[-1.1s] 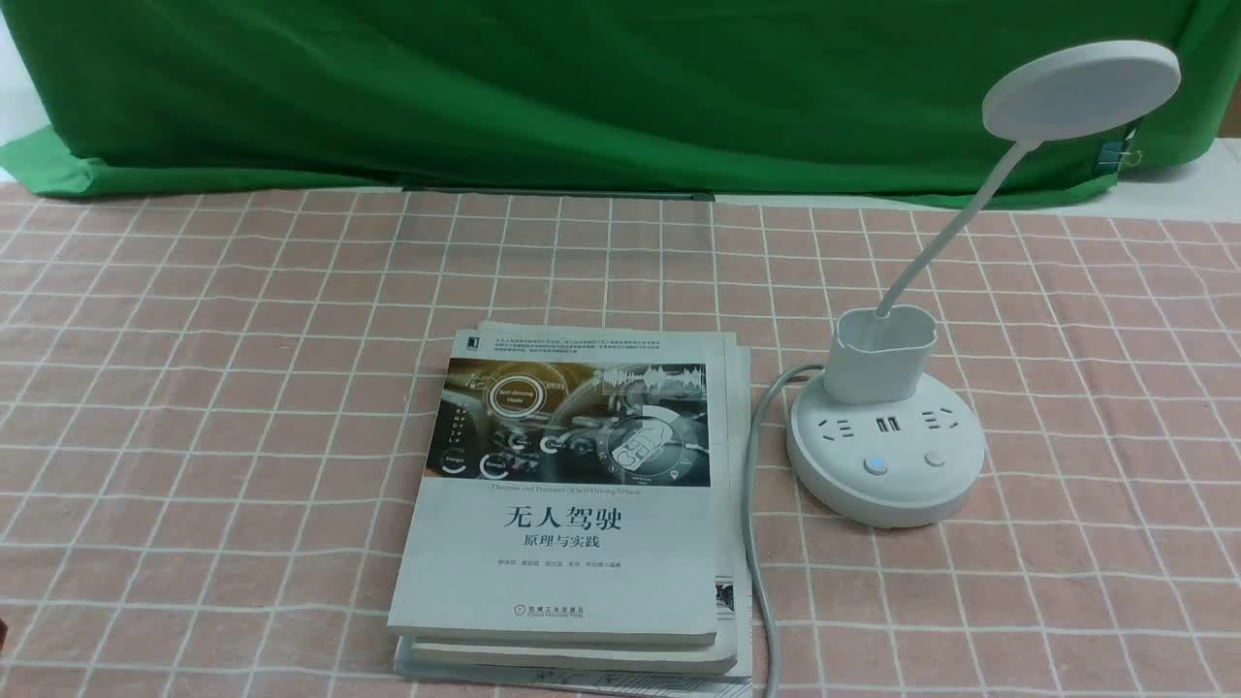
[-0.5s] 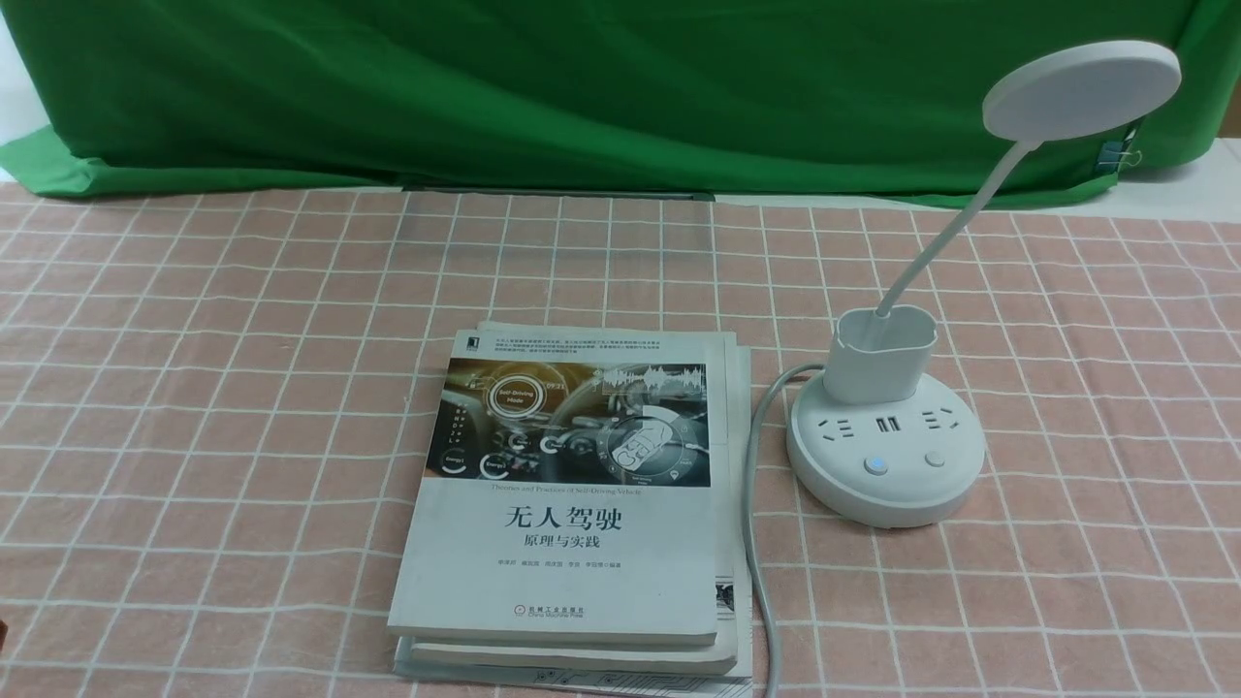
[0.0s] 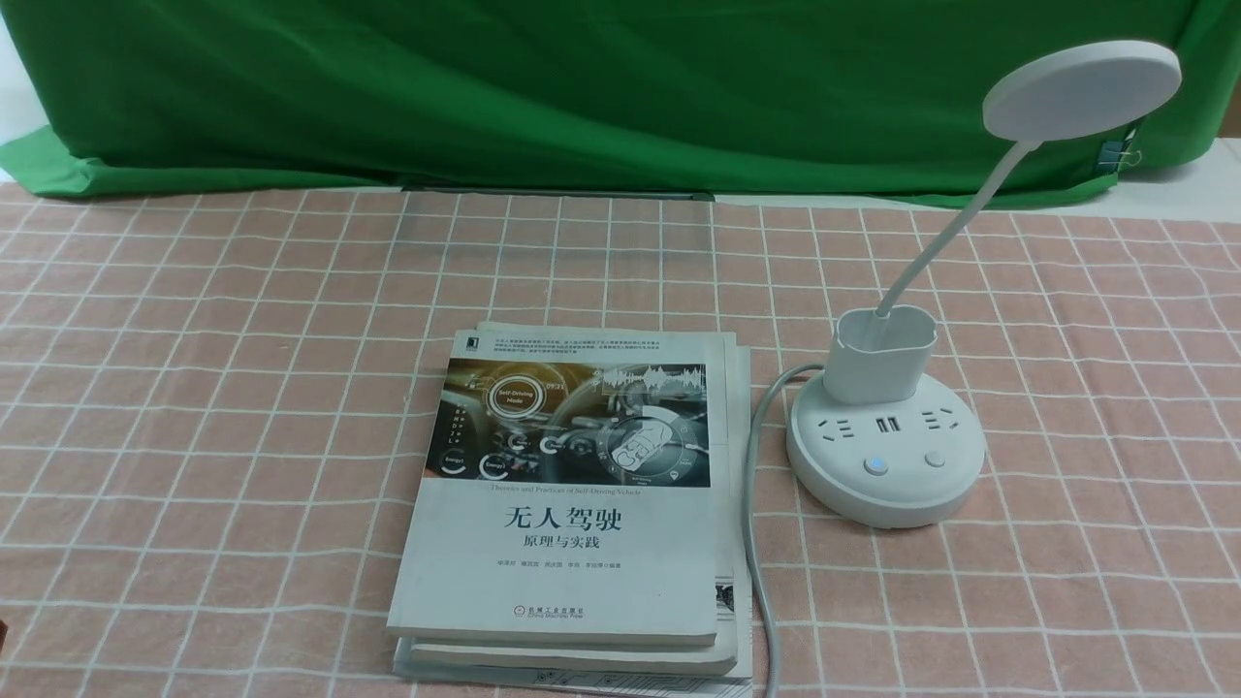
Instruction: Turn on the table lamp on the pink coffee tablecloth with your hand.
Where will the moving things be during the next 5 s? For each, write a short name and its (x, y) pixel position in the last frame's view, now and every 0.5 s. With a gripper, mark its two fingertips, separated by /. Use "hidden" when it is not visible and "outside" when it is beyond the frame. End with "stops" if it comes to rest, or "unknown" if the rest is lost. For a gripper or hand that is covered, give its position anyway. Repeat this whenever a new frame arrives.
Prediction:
robot's right gripper: outside outside (1120, 506)/(1126, 504) (985, 473)/(989, 471) (946, 446)/(949, 444) (936, 443)/(939, 441) (936, 445)/(939, 444) (1004, 428)/(1008, 427) (1153, 550)/(1161, 549) outside outside

